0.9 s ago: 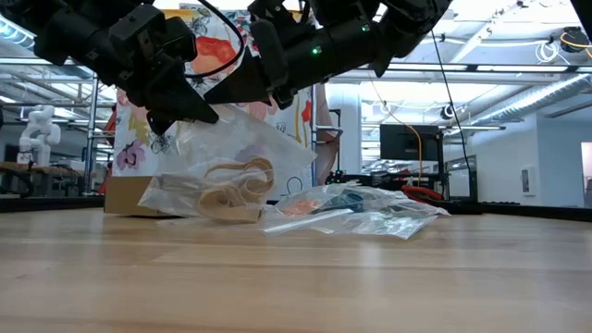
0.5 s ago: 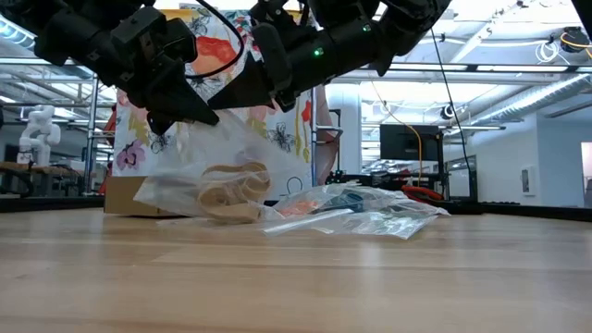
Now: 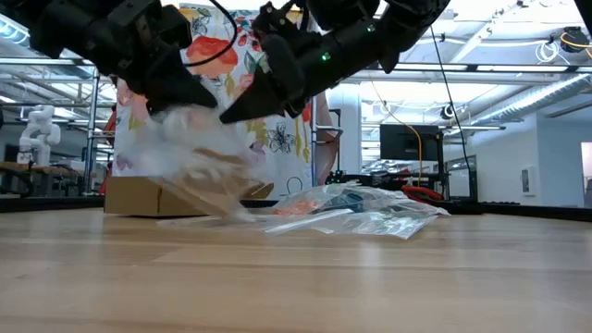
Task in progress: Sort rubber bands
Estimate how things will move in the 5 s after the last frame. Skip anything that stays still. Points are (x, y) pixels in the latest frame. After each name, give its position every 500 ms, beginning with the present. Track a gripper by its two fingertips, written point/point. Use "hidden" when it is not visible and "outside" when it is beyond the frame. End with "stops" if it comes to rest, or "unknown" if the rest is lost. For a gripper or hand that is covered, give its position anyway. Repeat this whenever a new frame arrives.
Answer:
clear plastic bag of tan rubber bands: (192, 159) (174, 126) (191, 130) (208, 134) (259, 127) (296, 170) (297, 190) stops
robot's left gripper: (216, 105)/(216, 105) (209, 70)/(209, 70) (207, 62)/(207, 62) (207, 72)/(207, 72) (251, 79)/(251, 79) (305, 87)/(306, 83) (301, 109)/(307, 97) (272, 73)/(269, 59) (193, 82)/(183, 70) (179, 95)/(169, 85) (169, 93)/(157, 82)
robot's right gripper: (223, 121)/(224, 121) (247, 132)/(247, 133) (254, 138)/(255, 138) (320, 154)/(321, 154) (401, 164)/(403, 164) (410, 156)/(411, 158) (409, 156)/(410, 158) (421, 154)/(422, 156) (455, 131)/(451, 139) (457, 129)/(454, 137) (458, 106)/(454, 114)

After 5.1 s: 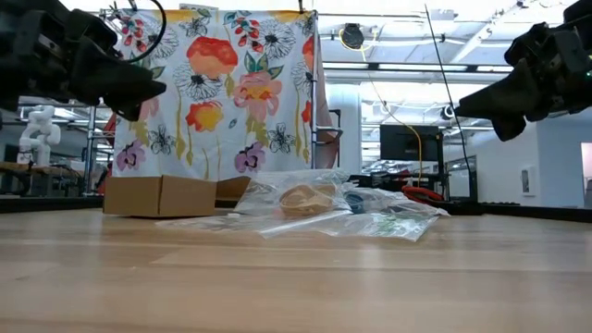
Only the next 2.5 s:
robot's left gripper: (166, 91)/(154, 80) (159, 85)/(145, 73) (154, 80)/(139, 68) (151, 86)/(136, 74) (154, 111)/(140, 102) (153, 130)/(139, 122)
robot's right gripper: (458, 104)/(454, 112) (480, 117)/(474, 125) (478, 67)/(467, 77) stops

